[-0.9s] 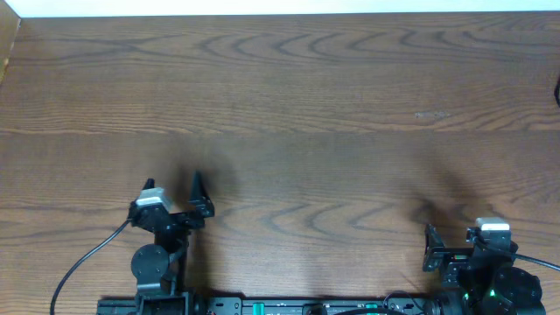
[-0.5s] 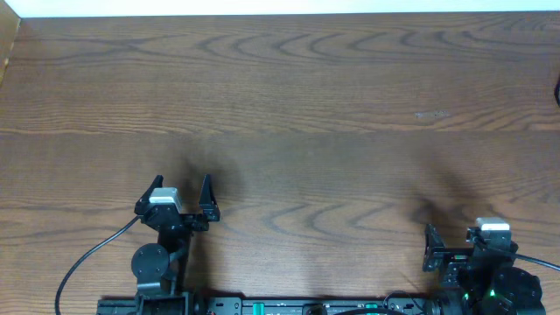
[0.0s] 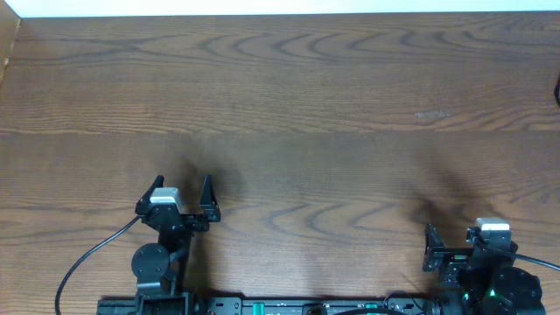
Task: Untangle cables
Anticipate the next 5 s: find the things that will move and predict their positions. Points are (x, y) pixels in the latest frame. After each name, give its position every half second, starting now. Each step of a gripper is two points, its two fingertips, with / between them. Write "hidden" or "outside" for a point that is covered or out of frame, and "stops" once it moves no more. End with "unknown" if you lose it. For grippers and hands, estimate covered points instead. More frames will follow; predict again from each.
robot's right gripper: (429, 226)/(481, 227) (429, 226)/(481, 227) (429, 226)/(481, 227) (430, 218)/(483, 219) (421, 188)/(471, 188) (422, 179)/(471, 181) (428, 175)/(476, 179) stops

